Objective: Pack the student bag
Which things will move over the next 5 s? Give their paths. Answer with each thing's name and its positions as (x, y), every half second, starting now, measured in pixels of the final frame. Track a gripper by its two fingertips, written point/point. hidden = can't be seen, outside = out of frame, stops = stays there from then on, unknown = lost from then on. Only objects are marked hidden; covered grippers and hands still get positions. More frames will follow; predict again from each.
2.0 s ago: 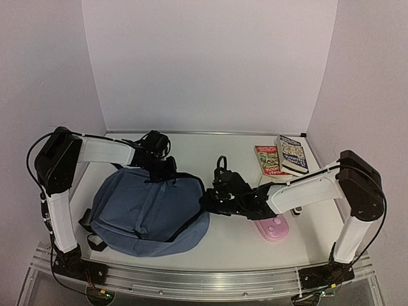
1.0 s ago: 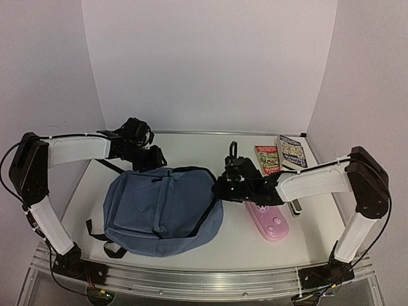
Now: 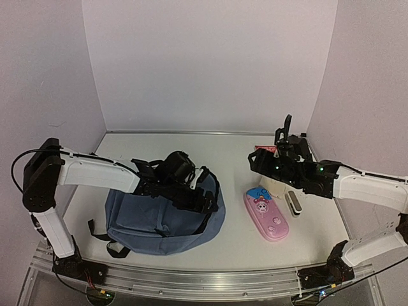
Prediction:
blue backpack: (164, 212) (164, 212) (164, 212) (164, 212) (164, 211) (169, 201) (173, 198) (177, 198) (175, 201) stops
robot's left gripper: (199, 207)/(217, 209) (198, 205)/(214, 207) (192, 202)/(206, 204) (193, 202)/(193, 202) (175, 193)/(175, 193) (147, 179)/(147, 179) (130, 189)/(131, 189) (128, 195)/(129, 195) (137, 201)/(137, 201) (135, 200)/(143, 195) (123, 185)/(142, 176)
robot's right gripper: (249, 157)/(265, 163) (250, 157)/(265, 164) (250, 159)/(265, 166) (231, 181)/(248, 186) (211, 199)/(223, 201) (224, 191)/(224, 191) (236, 186)/(236, 186) (237, 191)/(237, 191) (232, 188)/(241, 191) (242, 157)/(261, 168) (266, 154)/(283, 167)

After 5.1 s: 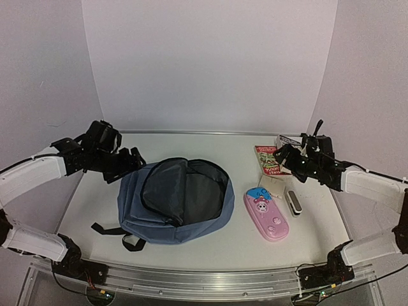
purple paperback book: (293, 154) (292, 154) (292, 154) (291, 153) (288, 152) (288, 150) (284, 150) (284, 150) (285, 148) (269, 135) (235, 137)
robot's left gripper: (125, 173)/(145, 163) (116, 136)/(135, 129) (116, 140)/(136, 136) (113, 143)/(133, 142) (113, 143)/(133, 142) (113, 145)/(134, 143) (115, 147)/(136, 145) (116, 148)/(136, 146) (116, 148)/(136, 146) (127, 146)/(142, 147) (155, 138)/(160, 145)
robot's right gripper: (274, 154)/(289, 167) (293, 154)/(309, 167) (301, 156)/(316, 167) (294, 160)/(306, 168) (284, 160)/(298, 168) (275, 138)/(297, 140) (271, 157)/(291, 150) (276, 161)/(290, 153) (281, 150)/(283, 149) (281, 106)/(284, 106) (257, 133)/(258, 134)

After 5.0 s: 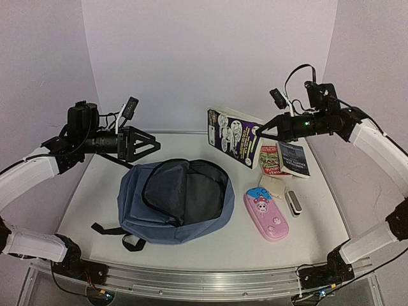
purple paperback book: (236, 137) (222, 140) (209, 153) (202, 157) (199, 155) (201, 150) (202, 152) (202, 155) (218, 162) (224, 163) (226, 162)
robot's left gripper: (154, 138)/(159, 145) (169, 133)/(171, 138) (184, 140)/(180, 142) (183, 149)/(182, 149) (179, 148)/(179, 147) (181, 145)/(181, 145) (183, 148)/(183, 147) (171, 156)/(181, 151) (133, 188)/(150, 179) (137, 201)/(148, 191) (134, 195)/(144, 187)
robot's right gripper: (257, 133)/(259, 133) (258, 134)/(257, 135) (248, 145)/(246, 145) (240, 149)/(239, 150) (234, 148)/(231, 152) (228, 147)/(227, 149) (225, 149)/(225, 151) (222, 151)/(223, 153) (233, 160)/(235, 161) (238, 159)/(240, 161) (239, 159)/(241, 160)

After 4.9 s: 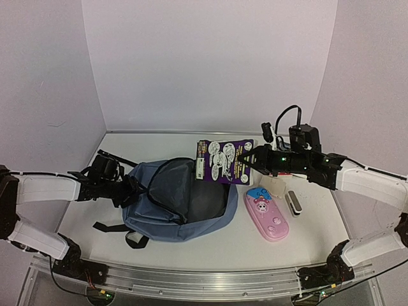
blue backpack: (179, 200) (179, 200) (179, 200) (179, 199) (175, 198) (166, 195) (162, 194) (161, 194) (158, 194) stops
purple paperback book: (226, 162) (226, 162) (226, 162) (226, 162) (223, 167) (211, 180) (192, 180) (176, 182) (160, 188) (154, 189) (152, 190)
robot's left gripper: (137, 198)/(146, 189) (138, 192)/(147, 183) (145, 199)/(154, 191) (152, 195)/(158, 187) (153, 170)/(154, 170) (147, 161)/(147, 161) (151, 151)/(152, 151) (153, 150)/(153, 150) (155, 151)/(155, 150) (159, 152)/(159, 152) (139, 172)/(139, 172)
robot's right gripper: (239, 159)/(241, 160) (239, 159)/(241, 160) (239, 159)/(241, 161) (239, 159)/(241, 161) (238, 162)/(240, 164) (224, 175)/(226, 178) (207, 177)/(208, 180) (188, 179)/(190, 182) (171, 186)/(173, 188) (161, 184)/(163, 187) (170, 185)/(178, 189)

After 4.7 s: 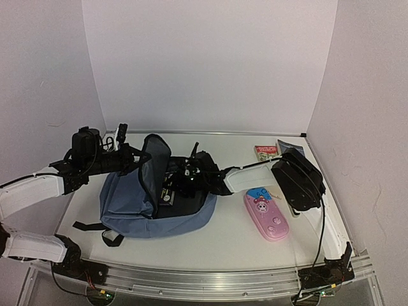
dark blue paperback book: (294, 159) (294, 159) (294, 159) (294, 159) (294, 159) (294, 159) (294, 159) (293, 161) (293, 162) (280, 163) (266, 164)
robot's left gripper: (150, 156)/(150, 156) (131, 180)/(131, 180) (118, 203)/(129, 195) (102, 166)/(122, 152) (102, 138)/(123, 131) (104, 148)/(126, 144) (105, 150)/(127, 145) (107, 150)/(128, 146) (109, 151)/(129, 146) stops
robot's right gripper: (164, 186)/(169, 190) (173, 174)/(184, 178) (189, 150)/(203, 154) (229, 144)/(253, 147) (273, 157)/(296, 156) (276, 172)/(291, 166) (278, 168)/(292, 164) (283, 164)/(287, 163) (287, 159)/(288, 159) (280, 154)/(280, 154) (253, 163)/(253, 163)

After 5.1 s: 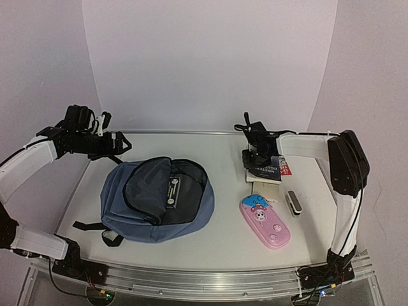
dark blue paperback book: (263, 164) (263, 165) (263, 165) (266, 163) (264, 161) (251, 163) (239, 162) (232, 153) (225, 152) (216, 157) (209, 160)
pink pencil case: (265, 221) (265, 221) (265, 221) (265, 221) (265, 221) (263, 226) (259, 233) stops
small beige wallet: (265, 191) (265, 191) (265, 191) (265, 191) (265, 191) (259, 195) (249, 201) (246, 203) stops
robot's left gripper: (111, 151)/(131, 147) (112, 152)/(132, 147) (112, 152)/(132, 148) (112, 152)/(132, 148) (119, 155)/(136, 147) (147, 157)/(160, 142) (176, 169)/(190, 155) (194, 147)/(205, 134) (202, 152)/(214, 140) (202, 152)/(215, 140) (199, 155)/(212, 144)
robot's right gripper: (247, 163)/(254, 163) (239, 175)/(260, 166) (243, 176)/(260, 168) (251, 173)/(263, 169) (258, 166)/(260, 166) (253, 158)/(255, 159) (249, 163)/(251, 164) (248, 147)/(250, 147) (237, 151)/(239, 152) (220, 162)/(223, 162) (206, 172)/(209, 171)

